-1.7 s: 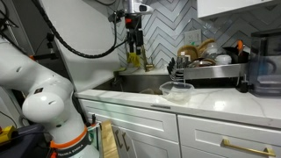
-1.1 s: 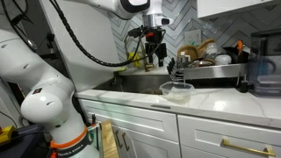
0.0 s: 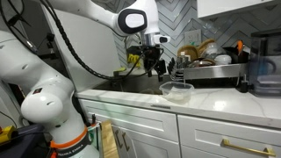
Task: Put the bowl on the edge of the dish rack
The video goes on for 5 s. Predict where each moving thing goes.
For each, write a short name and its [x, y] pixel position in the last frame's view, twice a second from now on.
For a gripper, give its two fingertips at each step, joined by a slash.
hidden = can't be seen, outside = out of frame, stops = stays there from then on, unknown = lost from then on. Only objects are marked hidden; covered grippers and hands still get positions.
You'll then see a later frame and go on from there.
clear plastic bowl: [176, 92] [176, 92] [176, 92] [178, 92] [174, 90] [159, 72] [153, 64] [153, 61] [153, 58] [153, 56] [154, 53]
gripper: [161, 81]/[151, 77] [163, 83]/[152, 80] [168, 88]/[158, 85] [166, 90]/[163, 89] [163, 85]/[162, 85] [147, 67]/[146, 66] [143, 58]/[142, 57] [141, 52]/[140, 51] [144, 46]/[143, 45] [146, 46]/[146, 45] [147, 40]/[146, 39]

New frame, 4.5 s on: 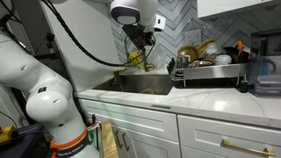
clear plastic bowl: [153, 56] [154, 53] [153, 52] [152, 54] [152, 57] [152, 59] [155, 59] [157, 59] [158, 60] stops
gripper: [146, 45]/[145, 45] [147, 40]/[146, 39] [147, 40]/[147, 40] [149, 39]/[148, 38] [151, 42]/[151, 42] [152, 44]/[151, 43] [157, 43]/[156, 43] [158, 45]/[158, 45] [160, 48]/[159, 47] [162, 50]/[161, 49] [161, 52]/[160, 51]

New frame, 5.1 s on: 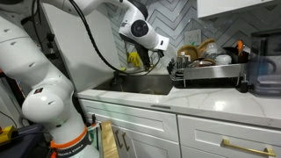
clear plastic bowl: [160, 60] [164, 62] [166, 63] [168, 64] [170, 64] [171, 63] stops
gripper: [161, 53]/[160, 52] [161, 58]/[160, 57] [162, 63]/[161, 62] [163, 64]/[163, 63] [166, 64]/[165, 63] [171, 60]/[171, 60] [171, 61]/[171, 60] [171, 62]/[170, 61] [173, 68]/[171, 62] [175, 66]/[170, 57] [172, 59]/[166, 52]

